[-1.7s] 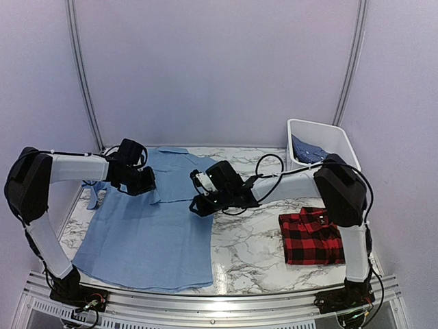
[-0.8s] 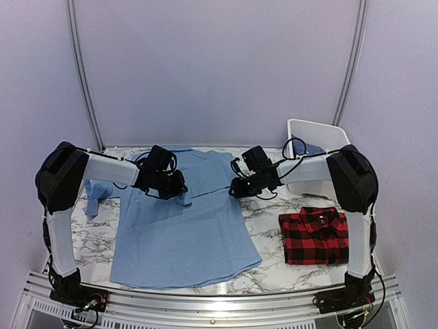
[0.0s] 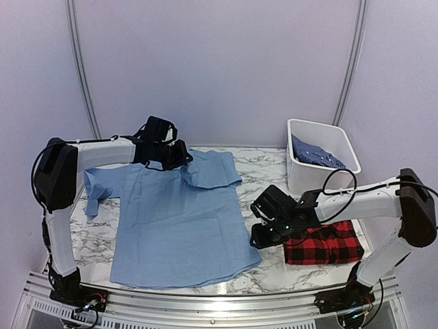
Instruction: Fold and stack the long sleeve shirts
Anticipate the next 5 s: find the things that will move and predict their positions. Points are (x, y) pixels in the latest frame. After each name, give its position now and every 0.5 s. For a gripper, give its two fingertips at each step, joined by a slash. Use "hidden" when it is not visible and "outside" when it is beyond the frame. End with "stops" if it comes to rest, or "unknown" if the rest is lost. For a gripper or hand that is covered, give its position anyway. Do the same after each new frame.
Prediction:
light blue long sleeve shirt: (176, 221) (176, 221) (176, 221) (175, 216) (172, 212) (167, 213) (163, 215) (162, 215) (162, 216) stops
robot's left gripper: (191, 159)/(191, 159) (189, 156)/(189, 156) (188, 150)/(188, 150) (185, 129)/(186, 129) (161, 111)/(161, 111) (134, 118)/(134, 118) (125, 118)/(125, 118) (123, 121)/(124, 121) (126, 127)/(126, 127) (155, 140)/(155, 139) (194, 181)/(195, 181)
robot's right gripper: (251, 243)/(260, 242) (255, 257)/(263, 256) (257, 257)/(257, 257) (254, 245)/(254, 245) (231, 245)/(231, 245) (211, 252)/(211, 252) (199, 257)/(199, 257) (194, 258)/(194, 258) (192, 263)/(196, 261) (201, 231)/(209, 228) (218, 196)/(227, 195)

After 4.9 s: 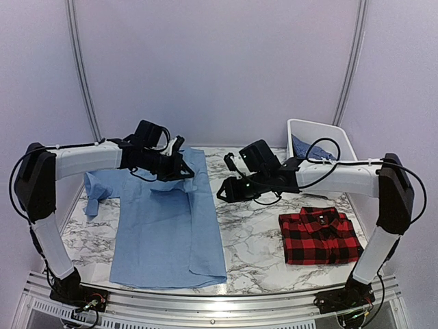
light blue long sleeve shirt: (163, 219) (164, 219) (164, 219) (164, 219) (164, 219) (164, 219) (164, 219) (164, 219) (164, 219) (166, 218) (176, 217)
robot's left gripper: (192, 175)/(192, 175) (203, 212)/(206, 211) (198, 221)/(204, 220) (182, 215)/(190, 213) (176, 214)/(184, 212) (176, 212)/(183, 210) (176, 210)/(182, 208) (174, 208)/(180, 206) (168, 206)/(172, 204) (163, 220)/(166, 219) (178, 232)/(180, 231)
robot's right gripper: (217, 196)/(226, 195) (221, 201)/(230, 200) (221, 207)/(230, 205) (225, 230)/(236, 227) (226, 234)/(226, 234) (215, 244)/(215, 244) (212, 249)/(212, 249) (209, 238)/(220, 236) (199, 193)/(201, 193) (183, 189)/(184, 189) (189, 191)/(190, 191)

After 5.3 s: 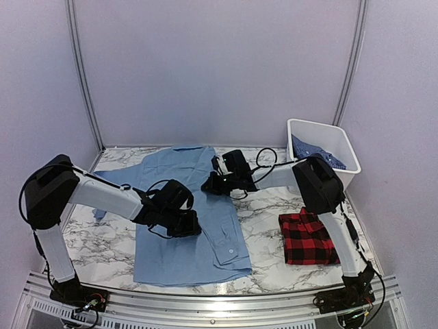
light blue long sleeve shirt: (183, 216) (203, 209) stops
robot's left gripper: (198, 232)/(201, 232) (215, 226)/(218, 225) (150, 182)/(156, 179) (117, 193)/(127, 188) (122, 198)/(126, 197) (141, 182)/(141, 182) (157, 171)/(157, 171) (165, 173)/(165, 173) stops
robot's right gripper: (204, 188)/(204, 188) (223, 182)/(224, 182) (212, 175)/(218, 175) (205, 175)/(212, 174) (210, 181)/(217, 180) (203, 185)/(212, 182) (173, 186)/(188, 172) (165, 190)/(177, 173) (164, 184)/(173, 171) (163, 183)/(172, 172) (167, 178)/(169, 176)

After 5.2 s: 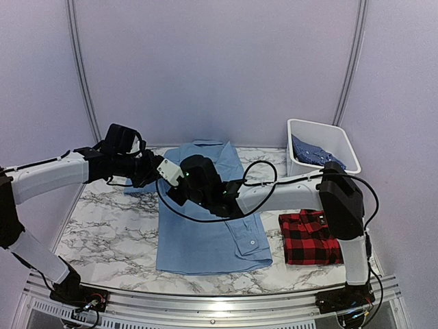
light blue long sleeve shirt: (204, 209) (204, 209) (205, 209) (206, 209) (206, 208) (203, 206) (202, 202) (205, 196) (212, 196) (215, 198) (214, 201)
robot's left gripper: (166, 173)/(167, 172) (154, 177)/(165, 167) (147, 228)/(158, 223) (151, 262)/(159, 260) (157, 269)/(160, 268) (151, 264)/(151, 264) (144, 252)/(144, 252) (165, 243)/(165, 243) (175, 243)/(175, 243) (190, 252)/(190, 252) (189, 252)/(198, 253)
robot's right gripper: (169, 177)/(169, 177) (174, 177)/(174, 177) (201, 158)/(201, 158) (205, 147)/(205, 147) (205, 143)/(205, 143) (205, 132)/(205, 132) (211, 114)/(211, 114) (236, 99)/(236, 99) (252, 92)/(252, 92) (260, 97)/(260, 97) (250, 104)/(250, 104)

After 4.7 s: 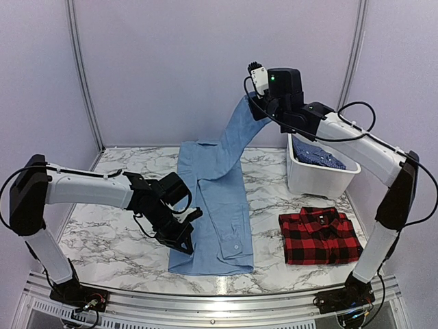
light blue long sleeve shirt: (215, 198) (214, 204) (212, 210) stops
robot's left gripper: (192, 253)/(192, 253) (189, 248)/(200, 250) (166, 220)/(177, 217) (160, 223)/(171, 219) (160, 222)/(171, 218) (160, 222)/(171, 219) (160, 224)/(170, 220) (161, 222)/(171, 219) (169, 215)/(178, 212) (179, 210)/(186, 206) (198, 211)/(204, 207)
robot's right gripper: (258, 97)/(258, 97) (244, 116)/(244, 116) (212, 153)/(212, 153) (202, 196)/(202, 196) (192, 227)/(192, 227) (189, 234)/(189, 234) (188, 245)/(190, 242) (184, 225)/(190, 219) (197, 162)/(197, 162) (201, 158)/(201, 158) (205, 167)/(205, 167)

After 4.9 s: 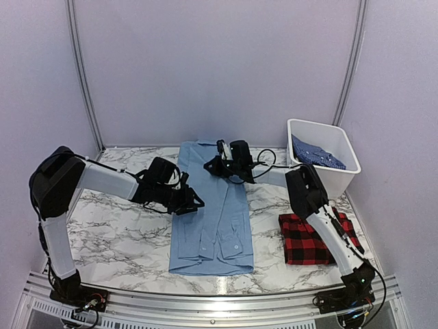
light blue long sleeve shirt: (211, 211) (207, 214) (198, 222) stops
robot's left gripper: (197, 209)/(203, 205) (193, 219)/(199, 215) (181, 230)/(187, 226) (179, 229)/(185, 226) (186, 165)/(192, 161) (189, 167)/(193, 163) (188, 164)/(192, 160) (186, 157)/(189, 153) (183, 157)/(186, 154) (179, 151)/(182, 147) (162, 178)/(167, 173)
robot's right gripper: (205, 167)/(205, 167) (204, 163)/(204, 163) (196, 172)/(196, 172) (203, 194)/(203, 194) (215, 157)/(215, 157) (218, 164)/(218, 164) (221, 158)/(221, 158) (223, 158)/(223, 158) (223, 158)/(223, 158) (222, 141)/(223, 141) (221, 188)/(223, 188)

